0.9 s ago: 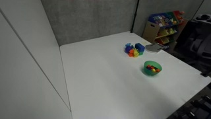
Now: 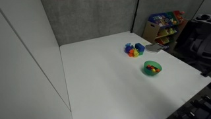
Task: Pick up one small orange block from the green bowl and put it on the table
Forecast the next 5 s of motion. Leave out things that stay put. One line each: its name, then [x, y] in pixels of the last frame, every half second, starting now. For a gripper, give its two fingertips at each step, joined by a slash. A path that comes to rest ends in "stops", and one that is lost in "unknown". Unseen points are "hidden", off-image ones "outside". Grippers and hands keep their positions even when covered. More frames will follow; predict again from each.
gripper: outside outside/[208, 42] [188, 39]/[179, 43] [174, 47]/[165, 51] [169, 55]/[161, 58] [165, 60]/[157, 63] [162, 64]/[154, 67] [162, 67]/[154, 70] [162, 68]/[154, 71] [161, 69]/[155, 71] [160, 69]/[155, 71]

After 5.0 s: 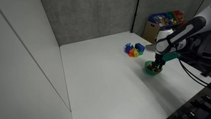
small orange block: [158, 70] [157, 69] [153, 65] [149, 67] [149, 77] [153, 85] [153, 88] [151, 87] stops
gripper: [160, 69]/[155, 71] [158, 69]/[156, 70] [155, 63]/[152, 64] [149, 64]/[147, 65] [150, 75]/[148, 77] [154, 83]/[152, 85] [156, 85]/[154, 87] [158, 81]/[151, 86] [158, 71]/[150, 76] [160, 58]/[152, 63] [171, 46]/[161, 50]

